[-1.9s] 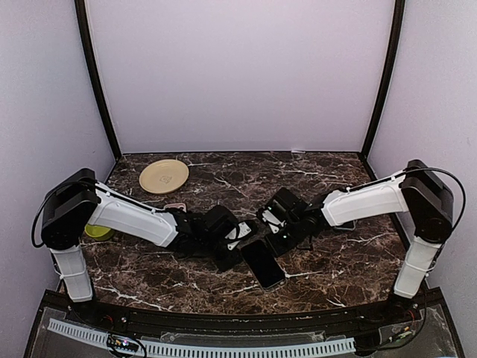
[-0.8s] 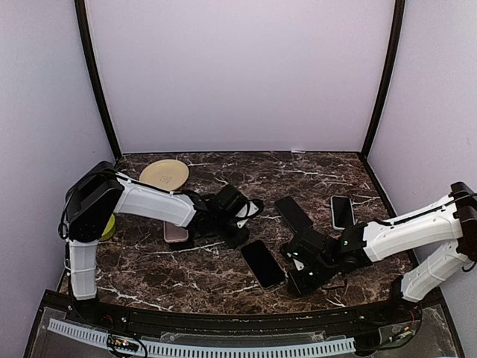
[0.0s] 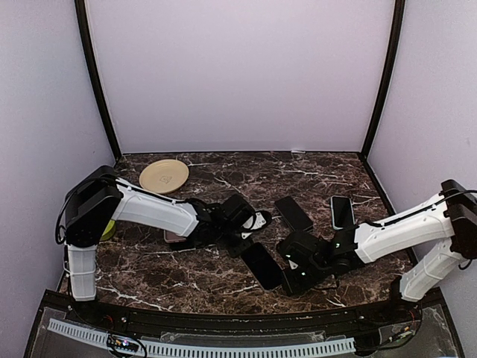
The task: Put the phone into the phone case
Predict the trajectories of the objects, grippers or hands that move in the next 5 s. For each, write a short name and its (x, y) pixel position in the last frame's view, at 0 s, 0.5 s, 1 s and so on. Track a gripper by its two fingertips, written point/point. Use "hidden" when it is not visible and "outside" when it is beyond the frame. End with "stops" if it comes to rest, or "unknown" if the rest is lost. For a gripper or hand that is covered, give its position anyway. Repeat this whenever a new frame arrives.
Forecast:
robot's left gripper: (245, 239)/(250, 247) (240, 224)/(246, 235) (232, 247)/(237, 259) (237, 262)/(241, 273) (240, 262)/(245, 272) (234, 263)/(239, 273) (228, 256)/(233, 265) (224, 253)/(229, 263) (220, 246)/(226, 255) (218, 240)/(224, 249) (216, 240)/(223, 249)
robot's right gripper: (284, 286)/(284, 286) (289, 287)/(294, 284) (284, 269)/(291, 265) (281, 274)/(284, 272) (283, 274)/(285, 273) (281, 272)/(284, 270) (260, 247)/(268, 243) (259, 252)/(263, 250) (252, 255)/(273, 242) (254, 274)/(279, 257) (255, 278)/(278, 263)

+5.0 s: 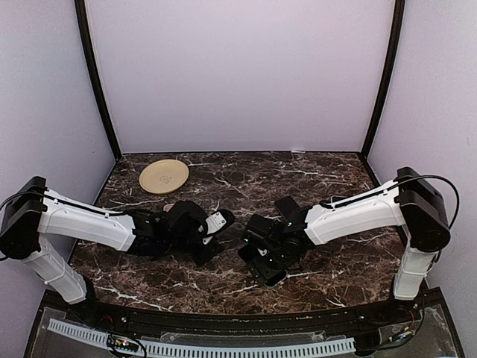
black phone in clear case: (262, 264) (261, 260) (255, 246) (245, 223) (244, 221) (247, 223) (247, 256) (245, 279) stops
robot's left gripper: (216, 240)/(223, 249) (215, 242)/(223, 251) (217, 226)/(235, 233) (223, 207)/(233, 209) (232, 214)/(237, 216) (238, 218)/(240, 219) (239, 256)/(240, 258) (237, 278)/(237, 281) (237, 276)/(237, 280) (237, 276)/(237, 281) (236, 264)/(236, 273)
robot's right gripper: (255, 278)/(278, 263) (254, 276)/(276, 262) (245, 255)/(268, 242) (235, 237)/(259, 223) (236, 237)/(260, 222) (236, 241)/(259, 225) (256, 252)/(271, 222) (251, 271)/(252, 250) (246, 275)/(247, 263) (246, 272)/(246, 269) (250, 270)/(250, 267)

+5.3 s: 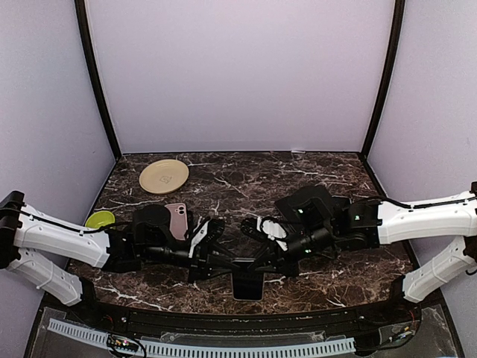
black phone in clear case: (247, 279) (250, 279) (244, 262) (243, 259) (254, 251) (259, 242) (254, 238) (257, 240) stops
robot's left gripper: (238, 260)/(238, 269) (242, 263)/(242, 266) (231, 247)/(231, 251) (227, 241)/(227, 244) (215, 219)/(222, 238) (180, 188)/(202, 201) (175, 181)/(196, 194) (166, 178)/(187, 190) stops
robot's right gripper: (250, 269)/(250, 266) (252, 270)/(252, 264) (250, 268)/(252, 250) (248, 261)/(248, 258) (260, 255)/(260, 252) (260, 239)/(261, 238) (254, 236)/(258, 234) (259, 234)/(271, 229) (246, 240)/(270, 225) (245, 249)/(269, 234) (248, 244)/(268, 233)

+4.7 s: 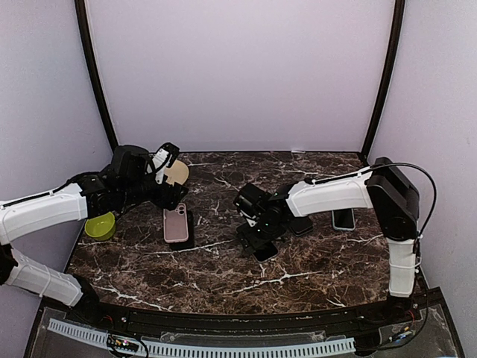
black phone in clear case: (257, 240) (259, 237) (260, 226) (260, 221) stops
pink phone case: (176, 222) (176, 222) (176, 222) (176, 222) (176, 222) (176, 222) (173, 221) (178, 206) (184, 198) (196, 202) (242, 240)
robot's left gripper: (166, 178)/(187, 191) (166, 178)/(187, 191) (166, 178)/(187, 191) (166, 178)/(187, 191) (161, 186)/(181, 194) (160, 213)/(172, 213) (165, 217)/(166, 217) (166, 192)/(167, 192) (174, 184)/(174, 184) (175, 188)/(176, 188) (164, 190)/(192, 198)
robot's right gripper: (245, 248)/(267, 235) (249, 241)/(270, 230) (251, 223)/(272, 216) (248, 223)/(270, 216) (245, 217)/(271, 210) (259, 213)/(286, 204) (261, 212)/(289, 203) (240, 206)/(267, 193) (194, 193)/(212, 184) (198, 191)/(200, 190) (251, 211)/(252, 210)

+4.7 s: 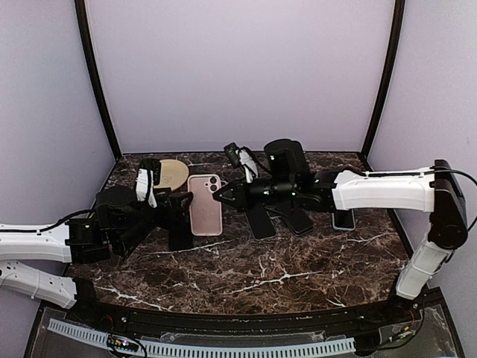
pink phone case: (205, 205) (275, 272) (286, 279) stops
black phone: (294, 214) (294, 214) (294, 214) (294, 214) (294, 214) (294, 214) (294, 214) (294, 214) (295, 214) (297, 219) (289, 251)
robot's left gripper: (170, 190)/(191, 195) (169, 184)/(199, 196) (180, 173)/(209, 186) (177, 169)/(205, 182) (177, 164)/(205, 178) (178, 165)/(206, 179) (179, 166)/(207, 180) (179, 166)/(207, 180) (179, 166)/(207, 180) (180, 166)/(207, 181) (182, 169)/(209, 185)
robot's right gripper: (215, 196)/(216, 195) (281, 260)/(282, 260) (294, 264)/(305, 261) (283, 199)/(310, 188) (280, 211)/(302, 201) (281, 214)/(299, 205) (281, 214)/(299, 206) (281, 214)/(299, 206) (283, 214)/(299, 206) (287, 200)/(306, 194) (271, 254)/(294, 249)

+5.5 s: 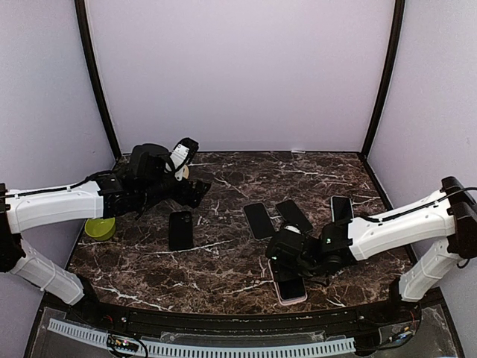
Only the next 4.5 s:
robot's right gripper: (273, 267)/(297, 262) (274, 270)/(297, 264) (273, 272)/(296, 265) (274, 275)/(297, 268) (271, 281)/(301, 267) (293, 279)/(307, 273) (304, 289)/(308, 288) (300, 286)/(311, 280) (276, 271)/(307, 256) (275, 282)/(306, 270)

